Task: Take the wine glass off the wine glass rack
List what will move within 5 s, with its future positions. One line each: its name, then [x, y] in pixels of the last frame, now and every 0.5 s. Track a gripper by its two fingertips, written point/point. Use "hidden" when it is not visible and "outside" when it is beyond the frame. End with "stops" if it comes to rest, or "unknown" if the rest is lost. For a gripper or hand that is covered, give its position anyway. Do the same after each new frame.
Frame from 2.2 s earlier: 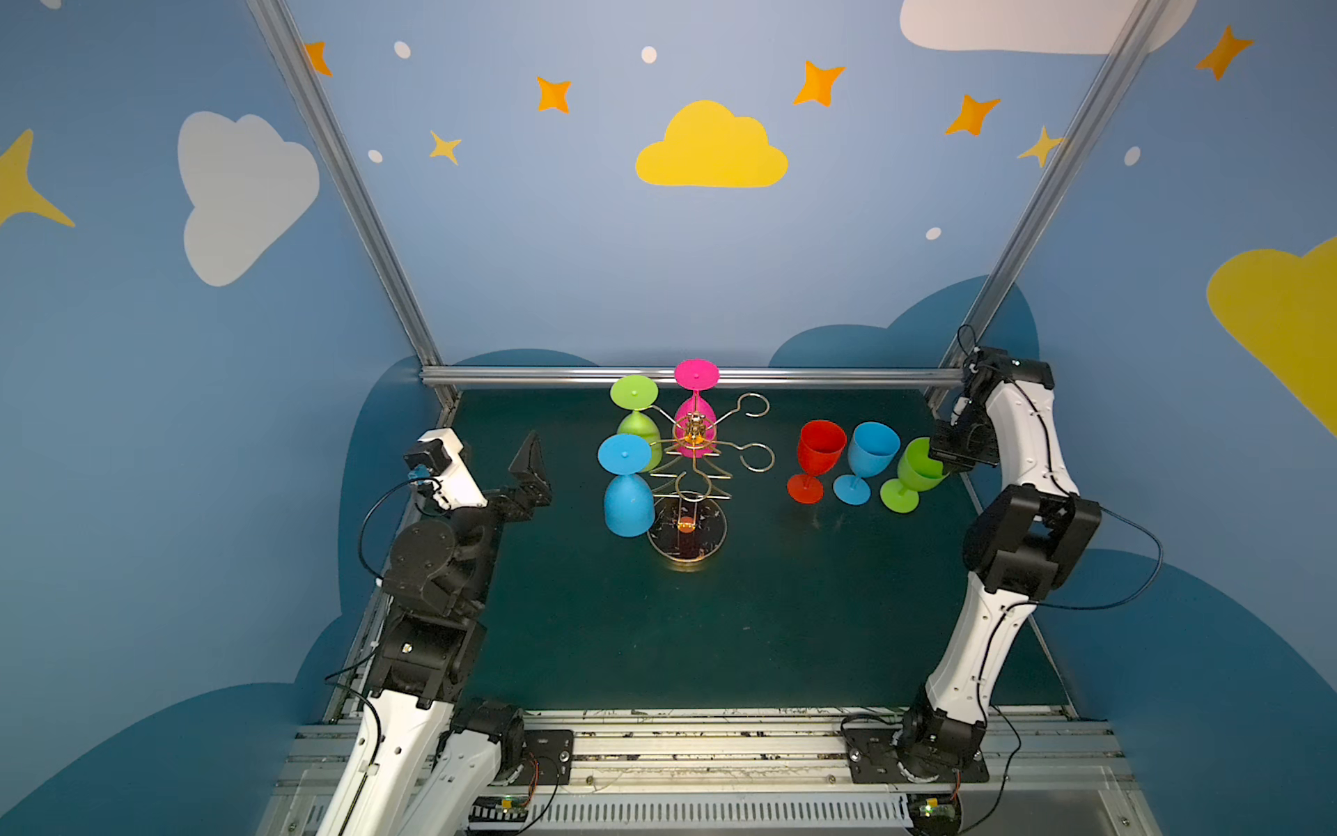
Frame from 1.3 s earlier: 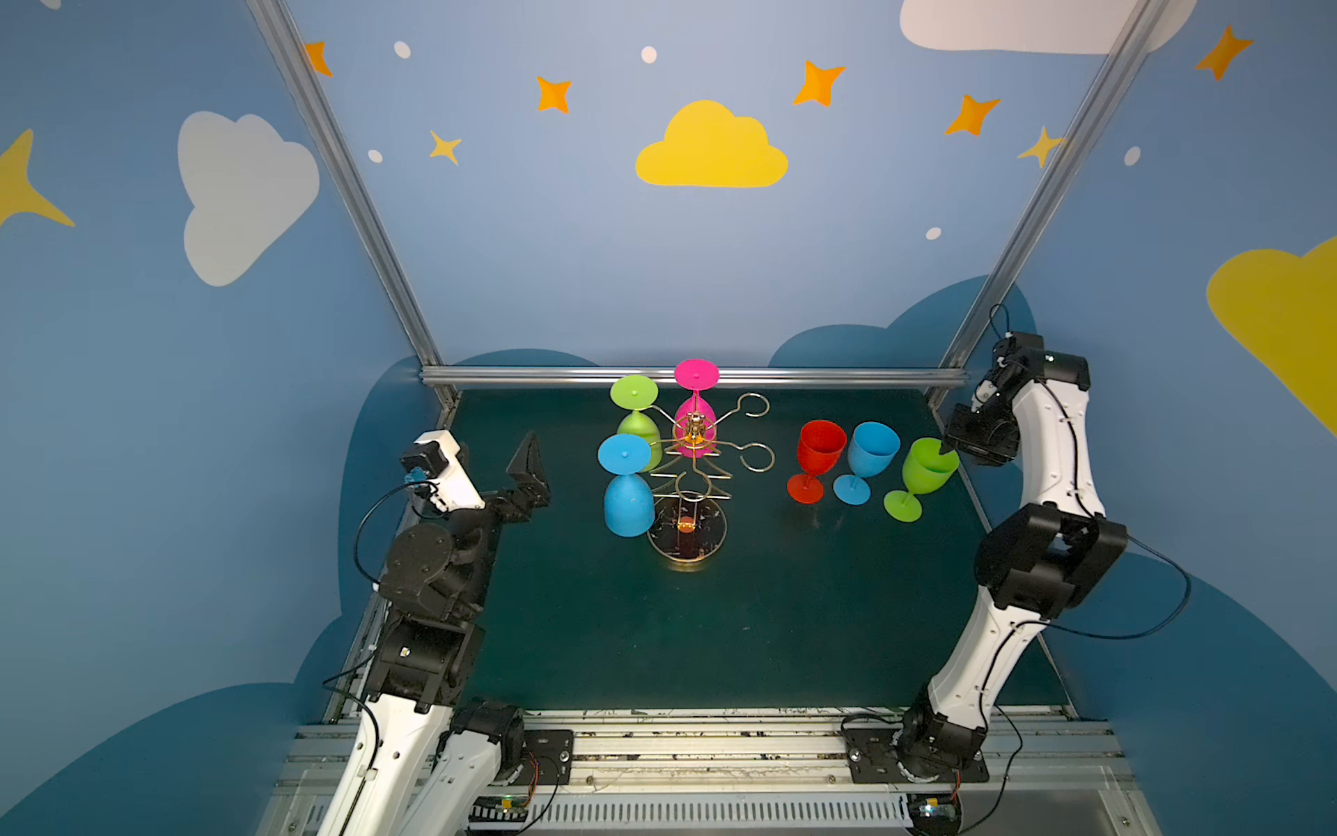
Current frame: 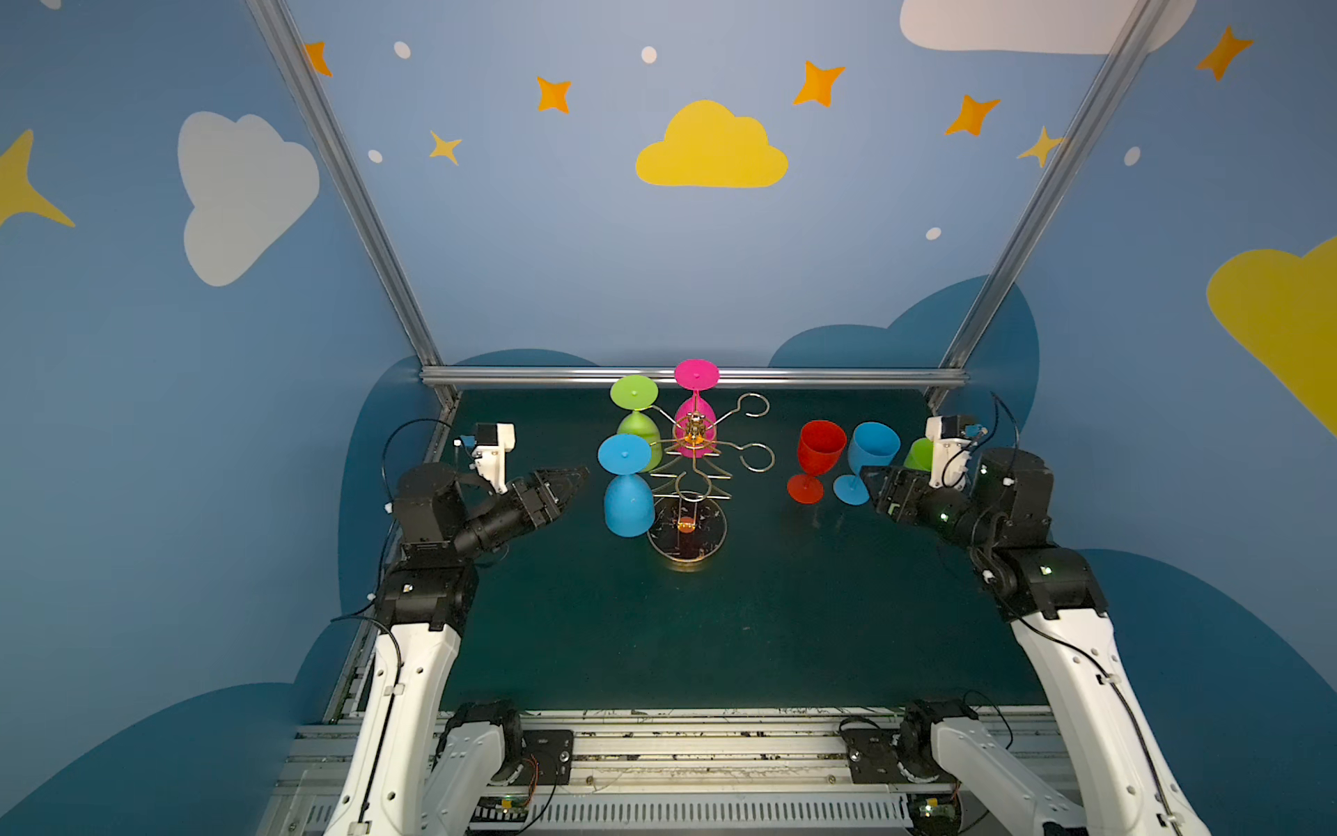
blue plastic wine glass: [629, 489] [629, 489] [629, 489] [629, 489] [622, 476] [618, 468] [621, 465] [627, 461] [632, 457] stops
left gripper: [583, 468]/[587, 477] [598, 466]/[602, 477] [616, 456]/[618, 466] [618, 449]/[621, 460] [616, 451]/[617, 460] [614, 451]/[614, 460] [617, 449]/[617, 457] [623, 444]/[623, 453] [628, 440]/[628, 448] [633, 439]/[633, 447] [639, 436]/[639, 445]
right gripper: [861, 470]/[865, 491] [840, 479]/[844, 504] [821, 479]/[825, 508] [821, 479]/[825, 508] [822, 477]/[827, 507] [824, 477]/[828, 506] [825, 477]/[830, 506] [825, 477]/[831, 507] stops

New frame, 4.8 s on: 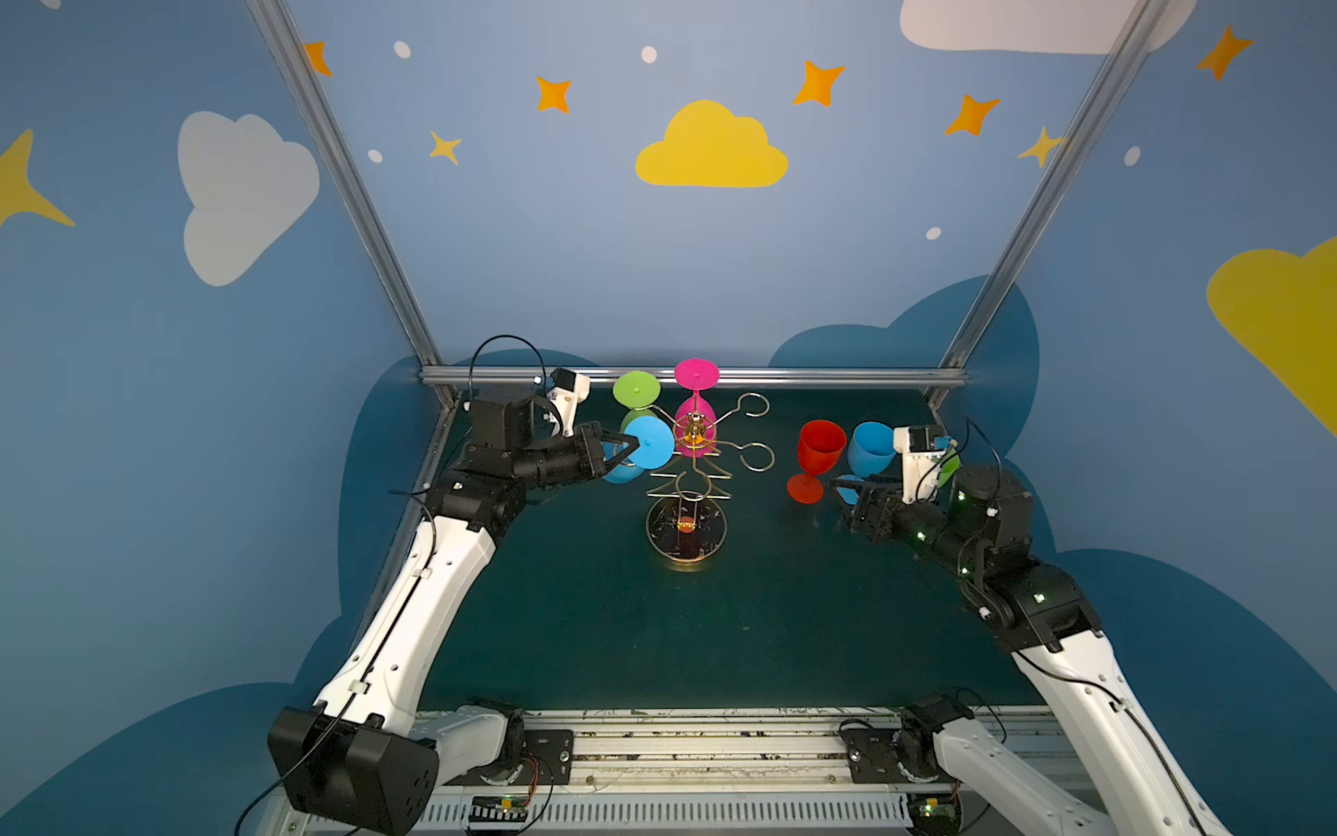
blue plastic wine glass: [635, 451] [634, 450] [630, 441] [607, 435] [553, 425] [543, 368] [596, 385] [649, 402] [692, 416] stops
left gripper: [639, 437]/[639, 445] [639, 435]/[639, 444] [635, 426]/[635, 435] [610, 420]/[610, 429] [547, 410]/[549, 419] [516, 362]/[518, 370] [567, 375]/[569, 383] [619, 388]/[620, 397] [661, 400]/[661, 408] stops
right gripper: [831, 481]/[838, 512] [836, 482]/[841, 514] [838, 483]/[842, 515] [837, 482]/[841, 515] [838, 479]/[840, 511] [842, 456]/[815, 489] [799, 449]/[770, 479] [757, 442]/[725, 470] [721, 437]/[689, 461] [713, 437]/[688, 459] [708, 436]/[687, 457]

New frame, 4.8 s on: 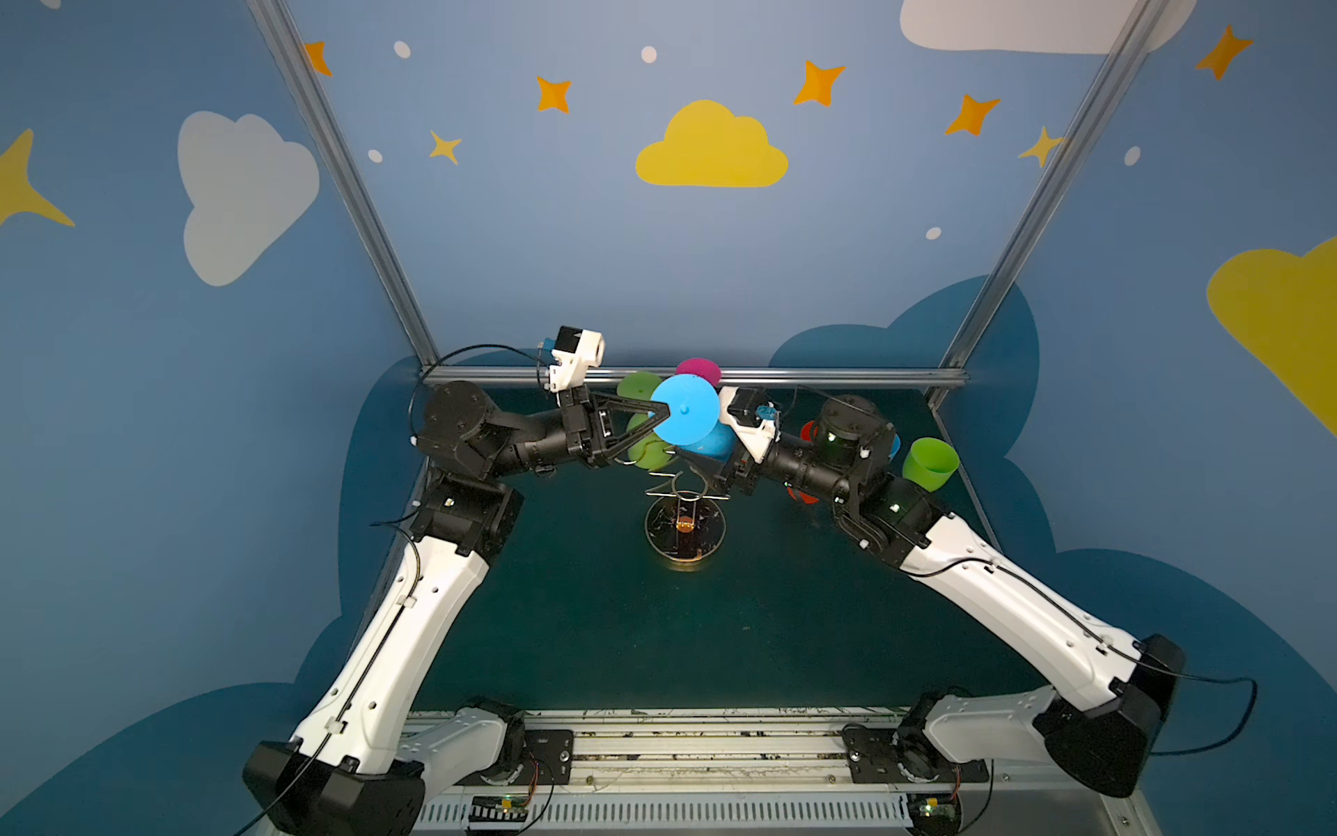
blue plastic wine glass: [698, 420] [700, 414] [767, 414] [775, 428] [755, 440] [744, 448] [740, 448] [742, 440] [746, 440] [748, 445] [787, 440]
left gripper: [668, 405]/[668, 414] [668, 399]/[668, 408] [664, 385]/[666, 399] [683, 407]/[691, 423] [703, 406]/[709, 424] [703, 409]/[709, 423] [698, 405]/[704, 416] [679, 403]/[687, 412] [670, 411]/[678, 418] [672, 420]/[680, 426] [665, 431]/[673, 438]
right gripper: [708, 437]/[687, 458] [708, 435]/[687, 456] [762, 439]/[742, 454] [778, 458]/[758, 474] [763, 469]/[745, 484] [755, 476]/[736, 490] [752, 475]/[732, 490] [795, 443]/[768, 473] [827, 432]/[798, 461] [815, 442]/[797, 459] [837, 443]/[830, 454]

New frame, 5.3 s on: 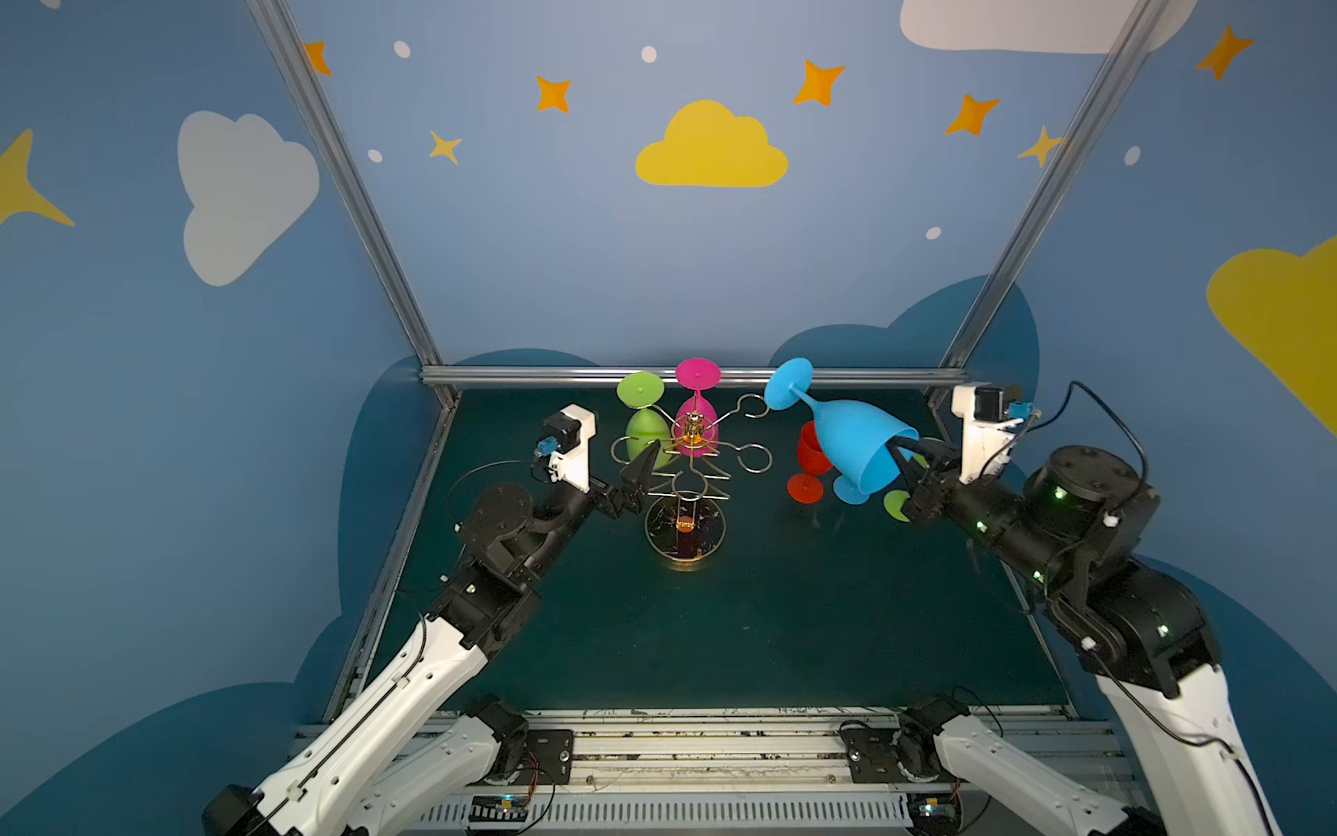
blue plastic wine glass: [846, 428] [871, 502] [836, 512] [810, 512] [804, 508] stops
left gripper: [654, 441]/[660, 449] [560, 426]/[566, 435] [548, 434]/[554, 441] [541, 439]/[547, 445] [541, 441]/[547, 447] [537, 437]/[543, 443] [537, 429]/[544, 436] [553, 413]/[561, 422] [583, 399]/[589, 412] [631, 389]/[633, 401] [635, 387]/[635, 395]
right gripper: [892, 439]/[888, 447] [911, 497]/[909, 510] [859, 497]/[862, 513] [821, 489]/[829, 506] [813, 485]/[821, 500] [808, 481]/[817, 495] [816, 470]/[818, 487] [826, 474]/[828, 493] [833, 500]/[840, 522] stops

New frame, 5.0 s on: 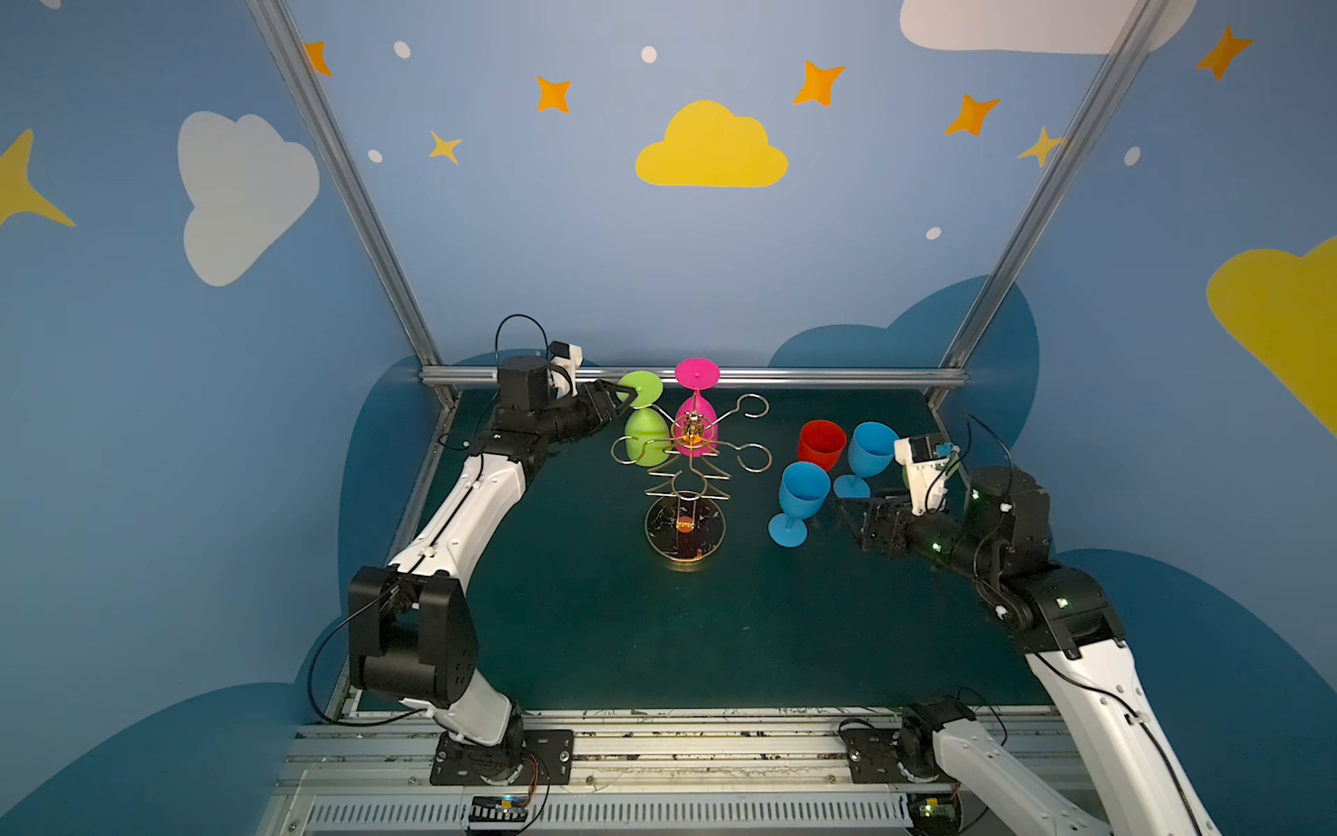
green plastic wine glass: [646, 422] [642, 421] [636, 414] [631, 407] [633, 404] [648, 416] [656, 412] [656, 399] [622, 380] [591, 375] [620, 398]
left gripper: [635, 387]/[635, 395] [629, 386]/[629, 392] [627, 383]/[627, 389] [626, 379]/[626, 386] [623, 377]/[623, 383] [637, 389]/[637, 395] [648, 385]/[648, 391] [650, 372]/[650, 378] [608, 354]/[608, 360] [564, 351]/[564, 358] [584, 373]/[584, 381]
right gripper: [838, 502]/[844, 529] [841, 504]/[845, 530] [845, 507]/[849, 532] [846, 508]/[850, 533] [846, 508]/[850, 533] [846, 508]/[850, 533] [848, 512]/[852, 537] [848, 514]/[852, 539] [852, 513]/[856, 539] [841, 494]/[843, 525] [802, 458]/[785, 508]

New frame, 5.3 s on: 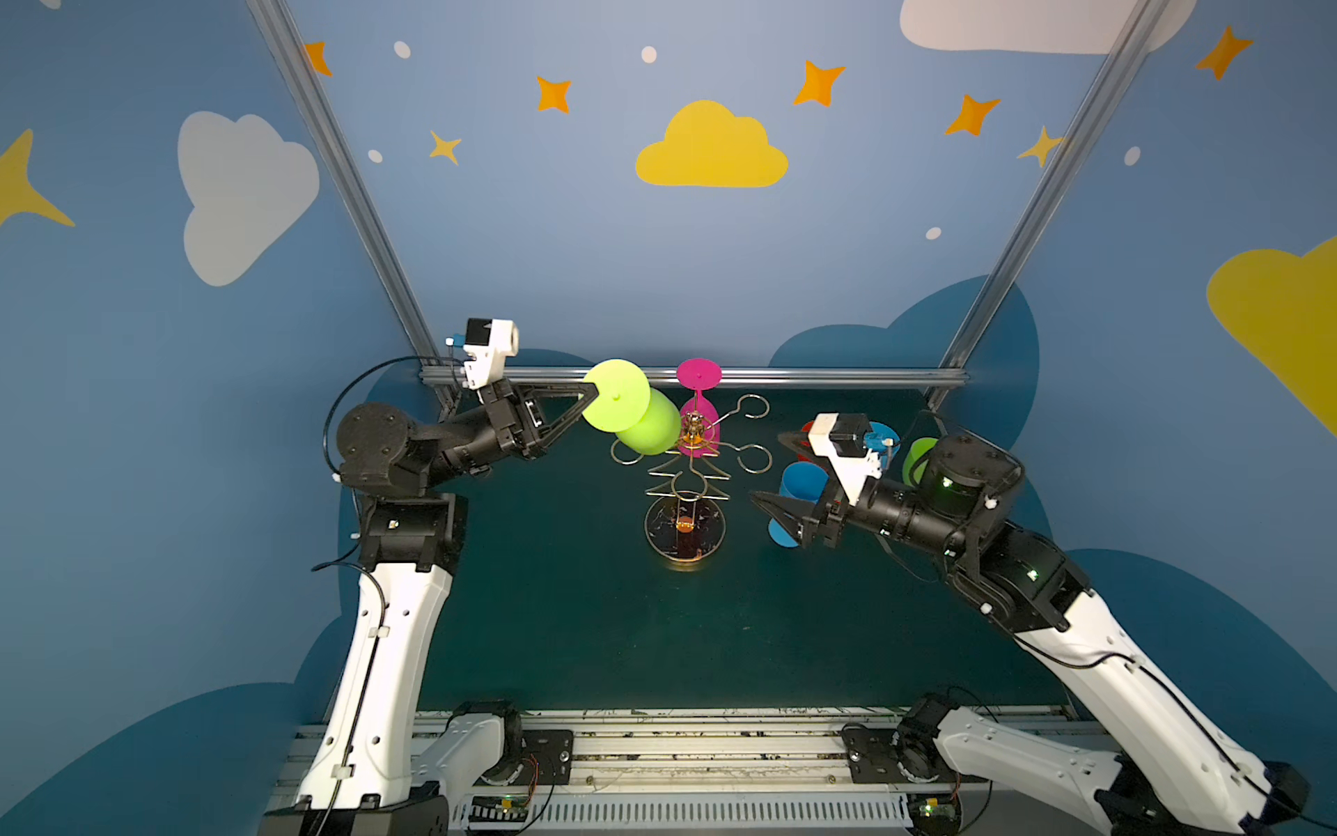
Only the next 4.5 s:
green plastic wine glass: [637, 412] [675, 422] [689, 428] [695, 422] [727, 438] [767, 461] [762, 471] [746, 477] stops
left gripper: [595, 387]/[595, 395] [634, 393]/[634, 401] [649, 400]/[649, 408] [652, 391]/[653, 406] [668, 412]/[671, 429] [688, 441]/[691, 458] [698, 439]/[702, 453] [706, 428]/[710, 439] [692, 428]/[698, 436] [678, 427]/[686, 434]
right gripper: [779, 437]/[750, 497] [730, 428]/[696, 477] [712, 439]/[683, 468] [708, 443]/[683, 464] [739, 467]/[716, 485] [778, 498]/[756, 511] [774, 508]/[754, 522] [760, 514]/[742, 529] [785, 497]/[766, 515] [809, 479]/[790, 501]

